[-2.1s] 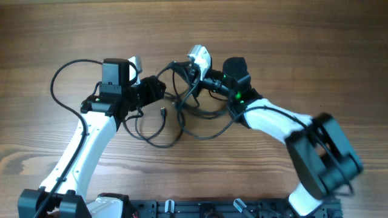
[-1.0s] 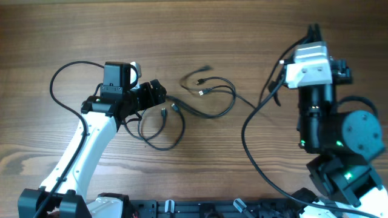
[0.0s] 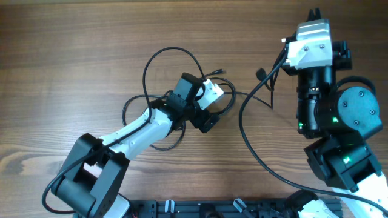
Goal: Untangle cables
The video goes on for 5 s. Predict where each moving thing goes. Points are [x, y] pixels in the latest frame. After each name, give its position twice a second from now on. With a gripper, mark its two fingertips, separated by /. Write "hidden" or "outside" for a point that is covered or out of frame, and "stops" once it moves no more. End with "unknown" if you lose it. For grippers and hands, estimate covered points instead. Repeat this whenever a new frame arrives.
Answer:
long thin black cable: [258, 88] [258, 88] [252, 80] [255, 76] [246, 79] [243, 80] [242, 80] [241, 80] [241, 80] [240, 82] [245, 70]
black USB cable: [178, 112] [178, 112] [161, 112] [154, 116] [160, 114] [162, 113] [162, 113] [165, 112] stops
black USB cable: [179, 106] [179, 106] [165, 113] stops
robot's left gripper: [201, 97]/[218, 119] [211, 108]/[213, 111] [166, 82]/[166, 82] [133, 90]/[134, 90] [155, 77]/[179, 76] [174, 68]/[197, 83] [176, 82]/[202, 79] [195, 94]/[214, 77] [199, 85]/[211, 71] [205, 77]/[205, 77] [202, 44]/[203, 44]
robot's right gripper: [314, 10]/[314, 10] [311, 11]/[311, 11] [308, 14]/[309, 14] [311, 14]/[311, 14] [277, 22]/[278, 21] [270, 24]/[270, 24] [269, 26]/[269, 26] [269, 26]/[269, 26] [268, 26]/[269, 26] [268, 27]/[268, 27] [297, 26]/[297, 26]

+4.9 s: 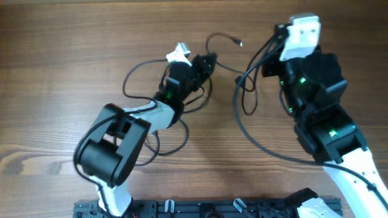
long thin black cable: [247, 73] [233, 58] [242, 48] [246, 41] [260, 47] [265, 51] [262, 51] [263, 46] [265, 41] [266, 37] [267, 34]
robot's left gripper: [215, 54]/[215, 54] [156, 35]/[156, 35] [145, 34]/[145, 34] [133, 41]/[133, 41] [154, 43]/[159, 35] [166, 52]/[180, 37] [152, 93]/[175, 82] [150, 97]/[174, 87] stops
robot's right gripper: [280, 26]/[280, 26] [293, 16]/[293, 16] [328, 6]/[328, 6] [326, 19]/[327, 20] [357, 34]/[356, 39] [310, 40]/[311, 65] [245, 53]/[258, 72] [222, 53]/[235, 73] [223, 48]/[235, 69] [221, 12]/[225, 32] [235, 31]/[248, 51]

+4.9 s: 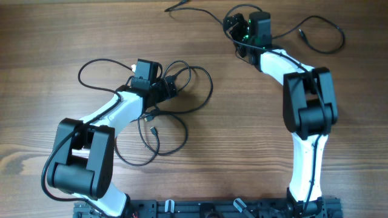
black USB cable: [167, 110] [167, 110] [167, 110] [167, 110] [167, 110] [167, 110] [167, 108] [183, 88] [203, 62] [191, 55] [179, 48]
black USB cable: [164, 114] [164, 114] [164, 114] [164, 114] [164, 114] [164, 114] [164, 114] [165, 110] [166, 105] stops
robot's left gripper: [150, 97]/[174, 88] [150, 97]/[174, 87] [150, 94]/[174, 85] [150, 94]/[174, 85] [142, 88]/[166, 78] [116, 96]/[138, 80] [116, 96]/[138, 80] [118, 97]/[139, 81] [134, 92]/[156, 82] [172, 78]/[194, 90] [163, 74]/[188, 83]
robot's right gripper: [226, 22]/[238, 41] [273, 35]/[285, 58] [294, 21]/[302, 44] [286, 11]/[299, 31] [226, 34]/[250, 43] [178, 73]/[202, 76] [176, 78]/[177, 78] [202, 10]/[202, 10] [234, 3]/[234, 3] outside outside

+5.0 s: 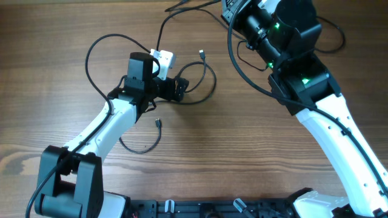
black USB cable: [179, 48] [174, 48] [167, 48] [170, 51] [209, 43] [248, 53] [287, 78] [315, 89] [324, 88] [333, 88] [333, 88]
robot's left gripper: [163, 74]/[188, 83] [149, 76]/[173, 82] [152, 90]/[166, 94] [159, 92]/[159, 92] [173, 86]/[173, 86] [193, 68]/[193, 68] [227, 89]/[227, 89] [244, 111]/[244, 113] [245, 114]/[245, 114] [239, 100]/[241, 104] [206, 78]/[216, 82]
robot's right gripper: outside outside outside outside outside [370, 18]/[370, 18] outside outside outside outside [288, 34]/[303, 46]

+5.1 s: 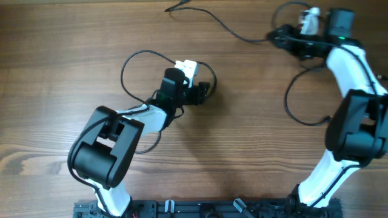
black USB cable: [166, 105] [164, 104] [164, 104] [164, 104] [156, 101] [153, 100] [151, 100] [150, 100] [150, 100] [143, 97] [142, 97]
robot's left gripper: [193, 79]/[209, 84] [161, 85]/[180, 85] [142, 112]/[167, 112] [139, 109]/[162, 111] [140, 108]/[162, 110] [154, 101]/[172, 102] [167, 88]/[186, 100] [172, 82]/[182, 92] [184, 87]/[184, 87] [166, 80]/[183, 89] [164, 80]/[182, 92]
robot's right gripper: [267, 36]/[283, 45] [213, 56]/[236, 56] [205, 80]/[227, 82] [187, 84]/[209, 90] [173, 68]/[191, 77] [169, 60]/[185, 71] [170, 62]/[186, 73] [182, 55]/[197, 67] [181, 56]/[196, 68] [186, 54]/[200, 66] [186, 54]/[200, 66]

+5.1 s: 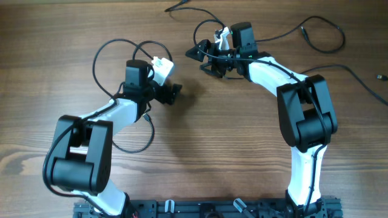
black USB cable: [142, 97] [142, 97] [142, 98] [144, 101] [149, 103] [157, 100] [162, 105] [162, 109] [181, 94] [190, 84] [196, 75]
robot's left gripper: [161, 73]/[181, 86] [154, 74]/[176, 86] [159, 77]/[172, 84] [166, 80]/[166, 80] [177, 85]/[177, 85] [184, 74]/[184, 74] [198, 87]/[198, 87] [193, 86]/[199, 92] [175, 87]/[193, 101] [165, 96]/[180, 109] [170, 103]/[170, 103]
robot's right gripper: [186, 54]/[200, 66] [186, 55]/[199, 67] [185, 55]/[199, 68] [185, 55]/[199, 68] [185, 56]/[199, 68] [177, 61]/[191, 73] [180, 60]/[193, 68] [188, 57]/[188, 57] [211, 39]/[211, 40] [209, 33]/[209, 33] [222, 28]/[222, 28]

